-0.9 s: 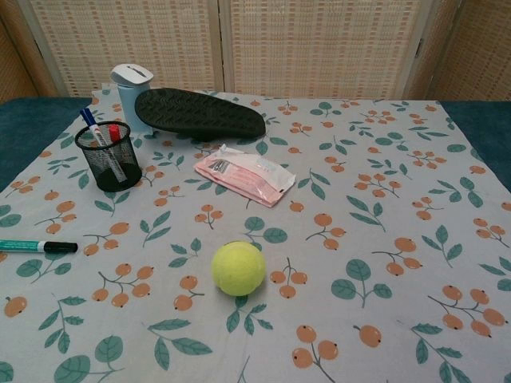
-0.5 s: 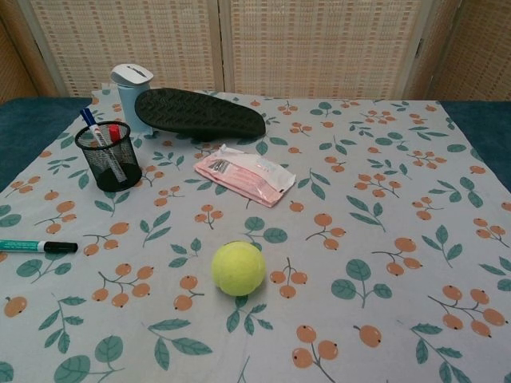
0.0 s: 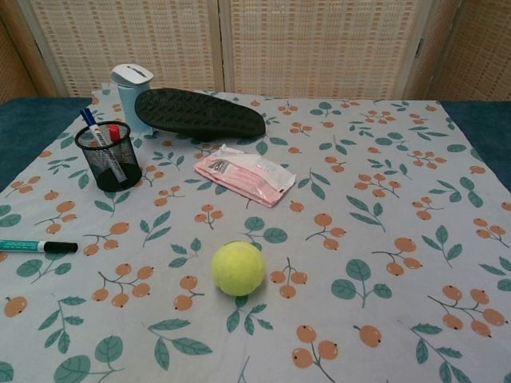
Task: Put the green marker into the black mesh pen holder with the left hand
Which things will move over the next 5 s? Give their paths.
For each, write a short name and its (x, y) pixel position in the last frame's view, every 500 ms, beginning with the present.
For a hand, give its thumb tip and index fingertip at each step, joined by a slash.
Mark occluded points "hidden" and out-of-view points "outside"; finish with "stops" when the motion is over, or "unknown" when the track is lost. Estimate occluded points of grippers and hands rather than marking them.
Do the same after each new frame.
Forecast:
green marker with black cap: (32, 247) (32, 247) (32, 247) (32, 247) (32, 247) (31, 248) (27, 254) (23, 254) (16, 215) hidden (77, 41)
left robot hand: outside outside (30, 228)/(61, 180) (38, 235)/(61, 206) (32, 247)/(55, 217) (34, 259)/(57, 230) (40, 260)/(54, 243) (36, 258)/(47, 245) (21, 222)/(32, 207) outside (78, 27)/(81, 13)

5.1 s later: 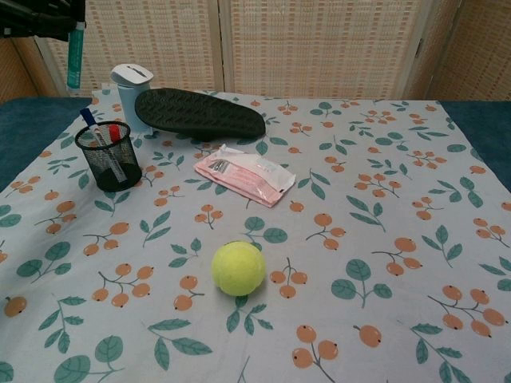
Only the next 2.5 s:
green marker with black cap: (77, 41) (98, 61) (103, 78) (104, 103) (107, 136) (106, 136)
left robot hand: (78, 27)/(81, 13) (99, 50)/(103, 34) (103, 69)/(106, 53) (101, 74)/(108, 56) (89, 65)/(102, 40) (75, 44)/(92, 12)

